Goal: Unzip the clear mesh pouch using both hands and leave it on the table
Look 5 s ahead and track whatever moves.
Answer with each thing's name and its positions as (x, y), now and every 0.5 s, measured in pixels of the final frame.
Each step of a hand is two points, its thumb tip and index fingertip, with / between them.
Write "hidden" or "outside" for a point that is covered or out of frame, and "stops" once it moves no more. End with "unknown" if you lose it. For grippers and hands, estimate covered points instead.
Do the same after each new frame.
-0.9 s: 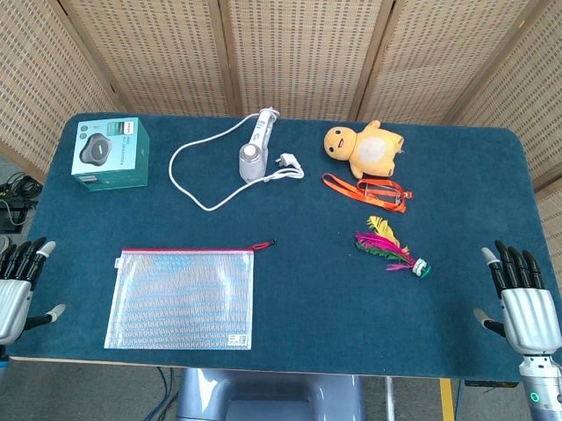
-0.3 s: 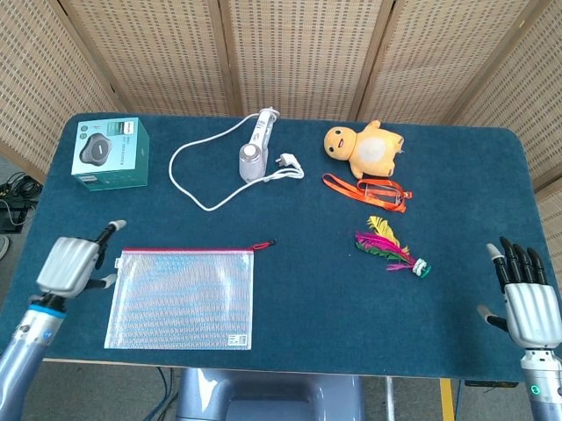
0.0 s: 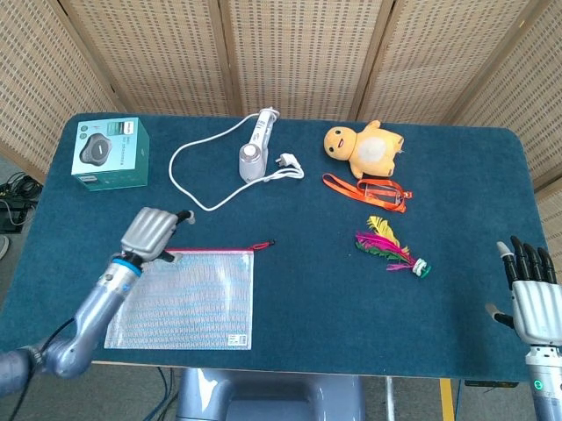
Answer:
clear mesh pouch with red zipper: (183, 298) (183, 298) (183, 298) (183, 298) (183, 298) (191, 294) (204, 287) (218, 282) (225, 281) stops
left robot hand: (179, 256)/(191, 221) (229, 252)/(237, 231) (254, 254)/(261, 238) (262, 252)/(266, 241) (261, 249)/(265, 243) (266, 240)/(270, 235) (268, 229)/(272, 224) (276, 228)/(279, 223) (282, 229)/(285, 224) stops
right robot hand: (488, 306)/(499, 244) (493, 305)/(505, 244) (494, 306)/(506, 245) (494, 306)/(507, 245) (494, 306)/(507, 245) (485, 302)/(496, 241) (416, 276)/(414, 220) (339, 279)/(328, 233) (299, 268)/(294, 230) (285, 261)/(288, 228) (277, 258)/(285, 229)

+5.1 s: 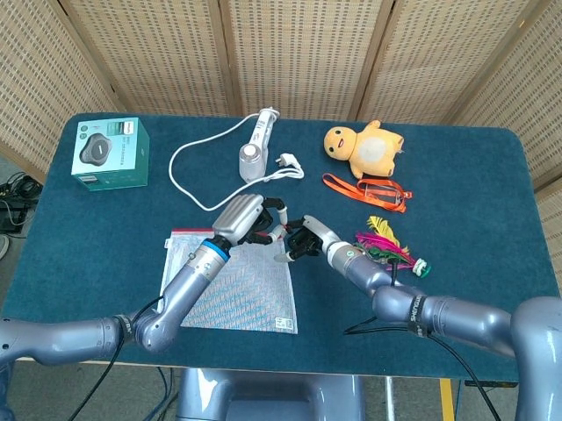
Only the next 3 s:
clear mesh pouch with red zipper: (227, 279) (230, 278) (238, 274) (254, 268) (271, 251) (287, 237) (281, 241)
left robot hand: (281, 227)/(284, 223) (280, 229)/(284, 223) (269, 224)/(272, 219) (247, 216)/(250, 211) (215, 208)/(218, 202) (187, 201)/(190, 195) (176, 206)/(176, 158)
right robot hand: (276, 258)/(284, 229) (281, 252)/(284, 232) (285, 242)/(288, 227) (294, 230)/(294, 216) (319, 210)/(322, 196) (352, 203)/(353, 186) (360, 213)/(373, 166)

